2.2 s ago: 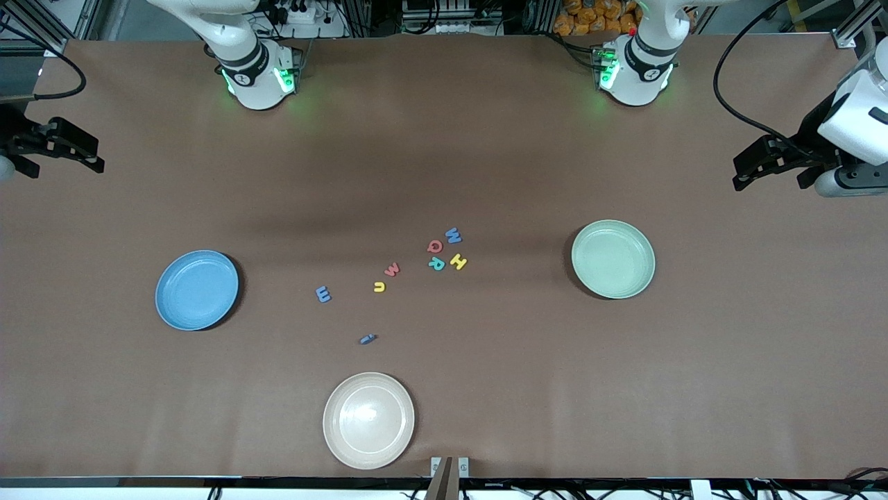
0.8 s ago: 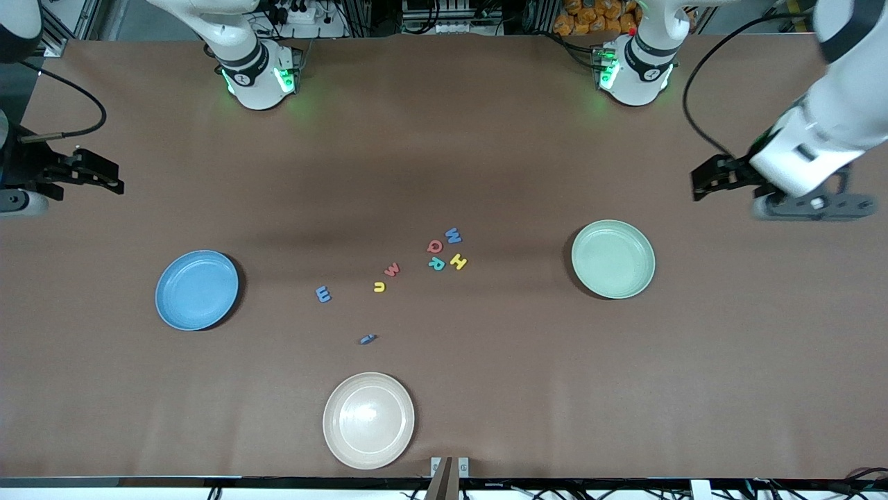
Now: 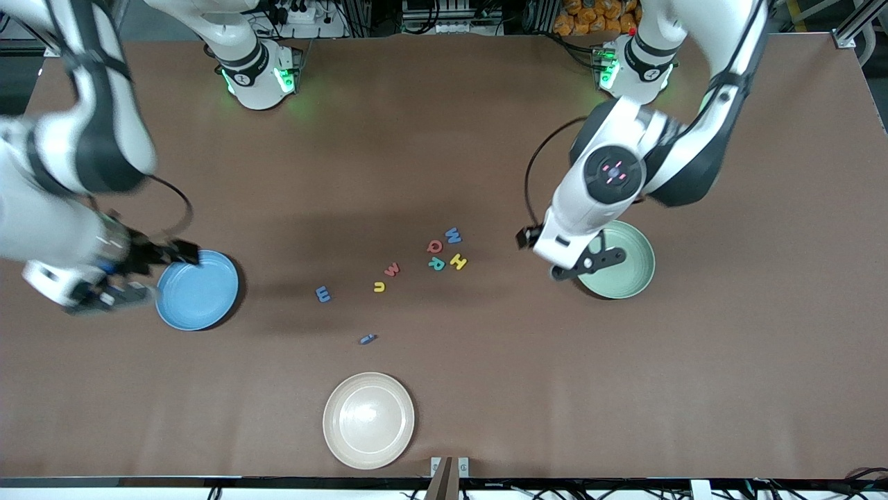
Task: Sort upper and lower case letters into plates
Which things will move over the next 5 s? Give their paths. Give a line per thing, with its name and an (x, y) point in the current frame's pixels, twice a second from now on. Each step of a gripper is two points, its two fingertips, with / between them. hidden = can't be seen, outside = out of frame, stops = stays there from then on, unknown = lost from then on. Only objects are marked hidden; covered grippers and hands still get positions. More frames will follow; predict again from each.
blue letter m: (323, 294) (323, 294) (323, 294) hidden hidden hidden hidden hidden (178, 304) (187, 311) (187, 311)
robot's left gripper: (531, 245)/(573, 232) (487, 282)/(515, 257) (465, 274)/(488, 248) (457, 278)/(480, 252) (455, 274)/(475, 252) (454, 273)/(471, 253) (456, 269)/(465, 260) (467, 277)/(475, 267) (522, 277)/(535, 269) (587, 275)/(601, 271) (589, 273)/(616, 266)
robot's right gripper: (151, 269)/(197, 260) (239, 308)/(278, 301) (278, 314)/(315, 303) (300, 303)/(335, 294) (303, 298)/(335, 289) (313, 298)/(323, 295) (229, 307)/(240, 303) (163, 300)/(174, 296) (161, 301)/(181, 293) (150, 305)/(190, 288) (159, 307)/(201, 290)

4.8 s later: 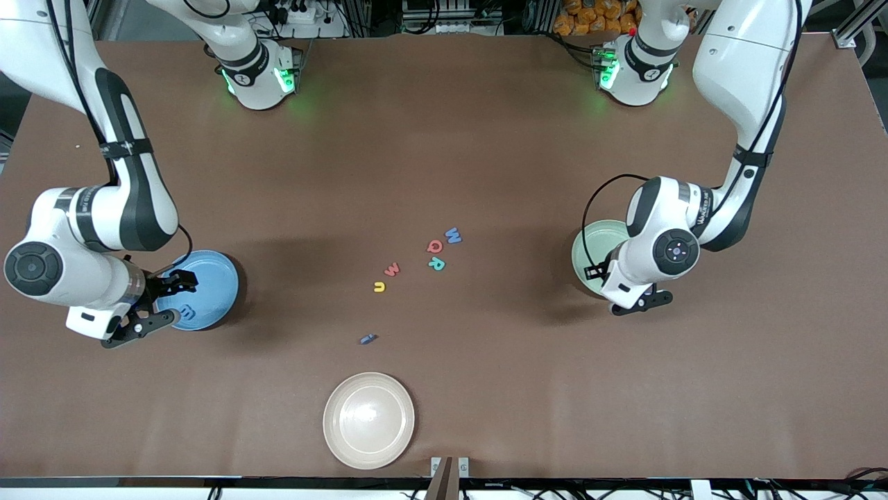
robot's left gripper: (596, 273)/(612, 269) (561, 273)/(596, 260) (489, 267)/(522, 249) (454, 266)/(484, 249) (443, 259)/(473, 243) (437, 253)/(467, 236) (439, 252)/(464, 238) (443, 251)/(463, 240) (442, 254)/(466, 240) stops
robot's right gripper: (151, 306)/(192, 289) (196, 305)/(238, 296) (222, 292)/(260, 304) (293, 291)/(320, 317) (306, 304)/(328, 335) (332, 331)/(354, 360) (337, 336)/(358, 365) (349, 325)/(371, 353) (350, 322)/(372, 351) (357, 324)/(378, 352) (366, 329)/(378, 345)

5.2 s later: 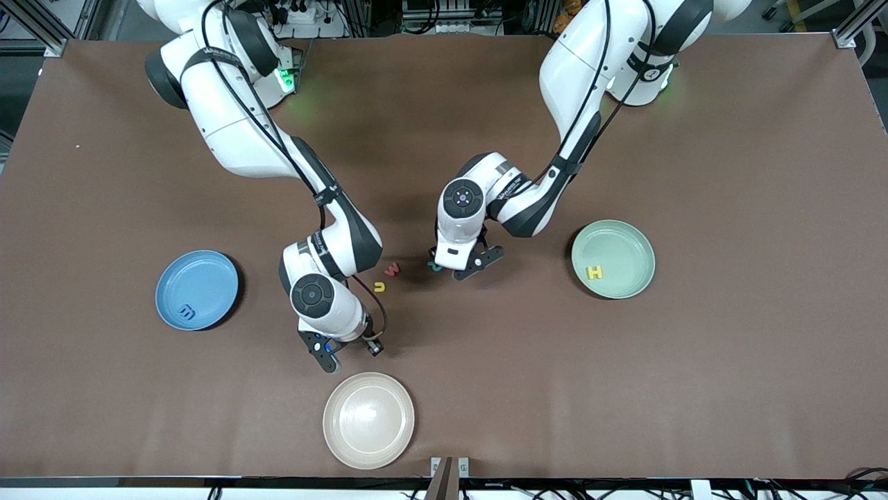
robot's left gripper: (446, 259)/(470, 245) (448, 254)/(472, 240) (447, 251)/(471, 237) (446, 260)/(469, 245) (439, 259)/(462, 243) (432, 258)/(452, 242) stops
robot's right gripper: (369, 333)/(376, 342) (365, 342)/(367, 345) (328, 341)/(331, 344) (281, 317)/(285, 319) (241, 298)/(244, 300) (210, 298)/(213, 300) (204, 293)/(215, 298) (205, 286)/(236, 302) (229, 287)/(260, 306) (267, 290)/(295, 311) (289, 297)/(319, 316)

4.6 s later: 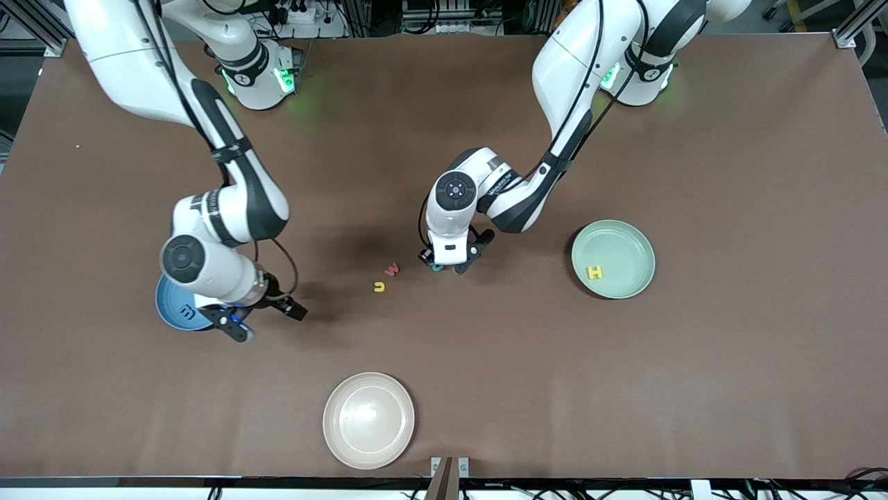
robot's left gripper: (432, 259)/(448, 241) (431, 261)/(446, 242) (429, 258)/(443, 240) (430, 260)/(444, 242) (431, 260)/(443, 243) (432, 258)/(441, 246) (432, 257)/(440, 247) (434, 263)/(441, 253) (447, 262)/(455, 252) (501, 265)/(511, 256) (589, 254)/(602, 247)
robot's right gripper: (275, 292)/(304, 312) (290, 297)/(319, 316) (294, 297)/(324, 315) (294, 297)/(324, 315) (295, 297)/(325, 315) (295, 296)/(325, 315) (295, 296)/(325, 314) (296, 296)/(326, 314) (300, 295)/(330, 312) (317, 292)/(350, 303) (362, 285)/(399, 285)

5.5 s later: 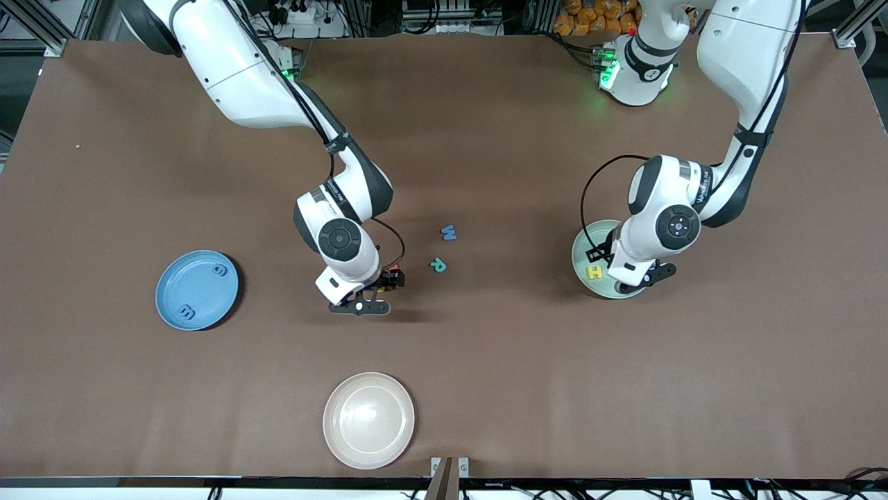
yellow letter u: (379, 286) (379, 286) (379, 286) hidden hidden hidden hidden hidden (208, 293) hidden hidden
robot's left gripper: (595, 255)/(614, 247) (564, 258)/(597, 242) (506, 258)/(534, 238) (468, 239)/(496, 219) (442, 241)/(471, 224) (438, 238)/(467, 222) (442, 241)/(468, 227) (441, 241)/(466, 225) (442, 241)/(463, 227) (446, 238)/(457, 230) (452, 238)/(463, 230)
robot's right gripper: (357, 284)/(393, 285) (360, 287)/(395, 289) (361, 286)/(396, 288) (365, 285)/(395, 288) (376, 289)/(386, 289) (348, 297)/(359, 298) (259, 303)/(270, 302) (201, 293)/(212, 291) (198, 295)/(231, 289) (246, 291)/(284, 291) (264, 285)/(299, 293)

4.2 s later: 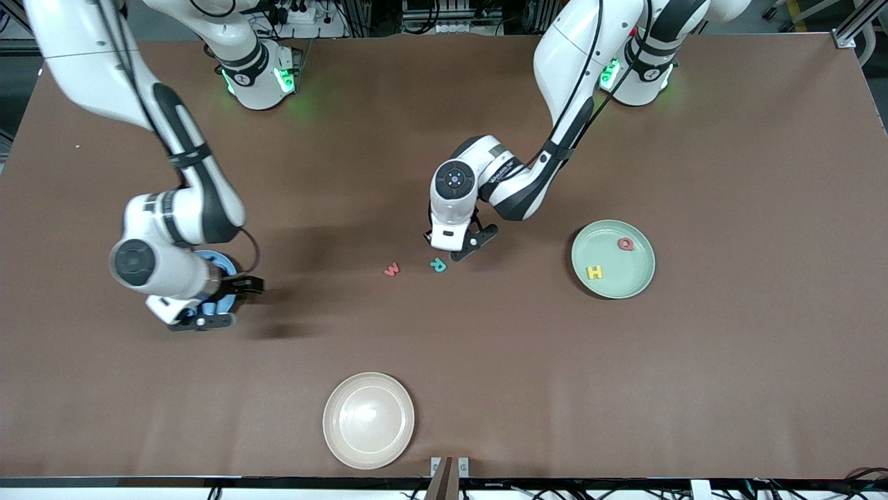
robot's left gripper: (443, 241)/(461, 228) (446, 238)/(457, 230) (468, 238)/(480, 231) (539, 240)/(553, 235) (592, 248)/(606, 245) (575, 246)/(608, 240) (543, 247)/(577, 232) (523, 257)/(552, 235) (507, 268)/(533, 242) (479, 269)/(502, 242) (454, 279)/(474, 250)
robot's right gripper: (219, 294)/(256, 290) (251, 290)/(288, 292) (273, 284)/(308, 294) (312, 273)/(345, 288) (363, 258)/(394, 276) (378, 258)/(407, 277) (381, 258)/(409, 276) (380, 257)/(408, 275) (386, 261)/(404, 273) (391, 265)/(399, 271) (353, 288)/(363, 293)

